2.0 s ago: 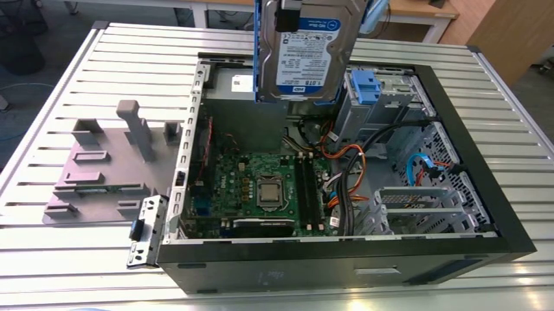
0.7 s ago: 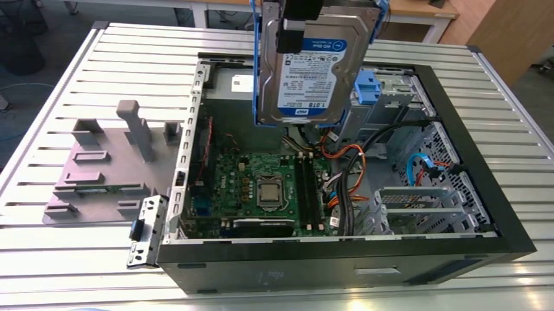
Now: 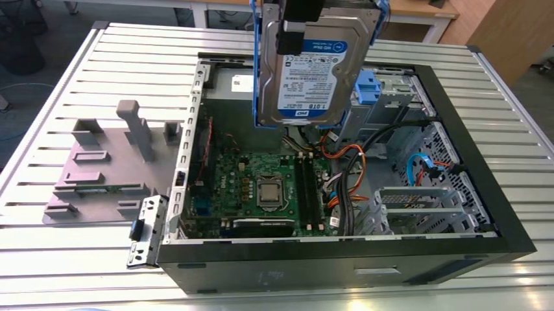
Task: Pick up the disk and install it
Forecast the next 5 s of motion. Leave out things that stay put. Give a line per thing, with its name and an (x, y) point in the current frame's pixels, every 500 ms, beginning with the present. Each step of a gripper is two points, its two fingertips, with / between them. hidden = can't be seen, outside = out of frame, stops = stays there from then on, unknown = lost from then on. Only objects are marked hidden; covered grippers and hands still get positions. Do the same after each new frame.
hard drive in blue caddy: (311, 66) (311, 66) (311, 67) (312, 69) (312, 71) (313, 73) (312, 74) (312, 79) (313, 86) (314, 93) (316, 100)
gripper: (286, 35)/(288, 51) (286, 36)/(288, 52) (286, 38)/(288, 54) (286, 40)/(288, 56) (286, 41)/(288, 57) (286, 43)/(288, 59) (286, 43)/(288, 60) (286, 48)/(288, 65) (287, 55)/(288, 73) (288, 64)/(289, 83) (289, 69)/(290, 88)

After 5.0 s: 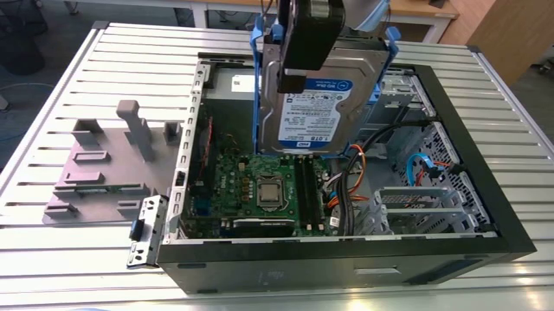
hard drive in blue caddy: (316, 100) (318, 102) (320, 103) (323, 105) (326, 107) (329, 109) (332, 111) (336, 115) (340, 119) (343, 124) (344, 125)
gripper: (289, 69)/(290, 88) (290, 71)/(291, 91) (292, 72)/(293, 92) (295, 74)/(297, 94) (299, 77)/(300, 97) (301, 79)/(303, 99) (304, 80)/(306, 101) (305, 81)/(307, 102) (316, 94)/(319, 116) stops

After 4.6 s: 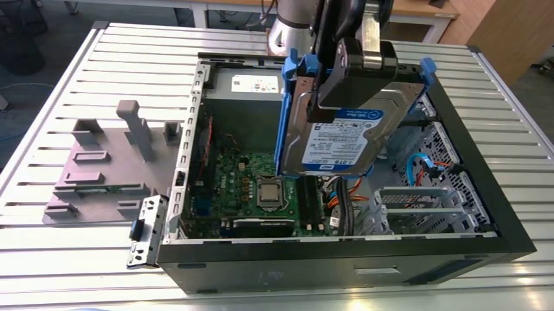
hard drive in blue caddy: (344, 124) (344, 125) (344, 126) (347, 129) (349, 132) (349, 132) (349, 133) stops
gripper: (317, 95)/(319, 117) (317, 96)/(320, 118) (317, 96)/(320, 119) (319, 99)/(322, 121) (320, 102)/(323, 125) (321, 102)/(324, 126) (321, 104)/(324, 127) stops

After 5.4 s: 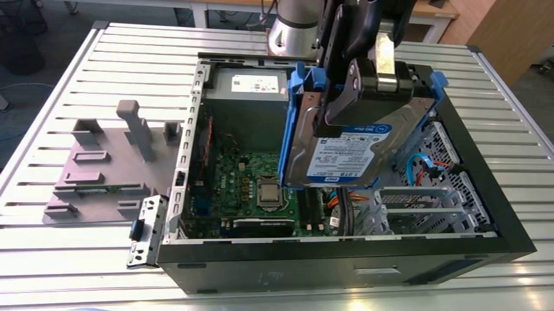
hard drive in blue caddy: (351, 137) (352, 138) (353, 139) (354, 140) (365, 143) (376, 146) (387, 148) (392, 150) stops
gripper: (323, 108)/(326, 131) (323, 109)/(326, 132) (324, 109)/(327, 133) (325, 110)/(329, 134) (328, 111)/(332, 135) (332, 112)/(336, 136) (358, 119)/(363, 143) (366, 121)/(372, 145) stops

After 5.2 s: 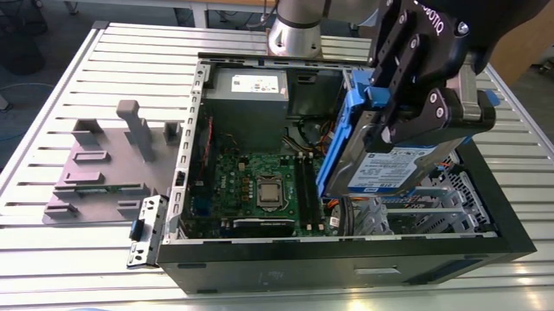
hard drive in blue caddy: (396, 150) (398, 150) (400, 151) (403, 151) (405, 152) (407, 152) (409, 153) (411, 153) (414, 154) (417, 154) (421, 154)
gripper: (370, 122)/(376, 146) (372, 123)/(378, 146) (374, 123)/(380, 147) (375, 123)/(382, 147) (377, 124)/(383, 147) (379, 124)/(385, 148) (382, 125)/(388, 148) (384, 126)/(391, 149) (388, 126)/(395, 150) (391, 127)/(398, 150) (395, 127)/(401, 151)

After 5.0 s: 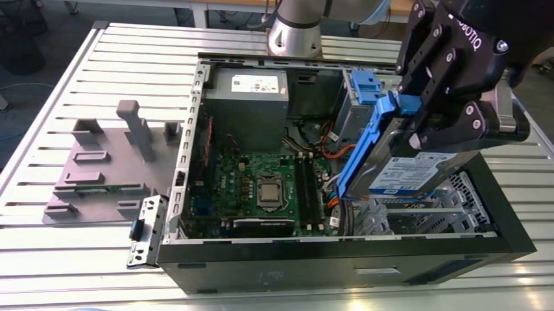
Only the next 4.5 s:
hard drive in blue caddy: (421, 154) (423, 154) (425, 154) (427, 155) (429, 155) (431, 155) (433, 155) (436, 155) (439, 156) (442, 156)
gripper: (395, 127)/(401, 151) (397, 128)/(404, 151) (399, 128)/(406, 151) (401, 128)/(408, 152) (403, 129)/(410, 152) (404, 129)/(412, 152) (407, 129)/(414, 153) (409, 130)/(417, 153) (412, 130)/(419, 153) (414, 130)/(421, 153)

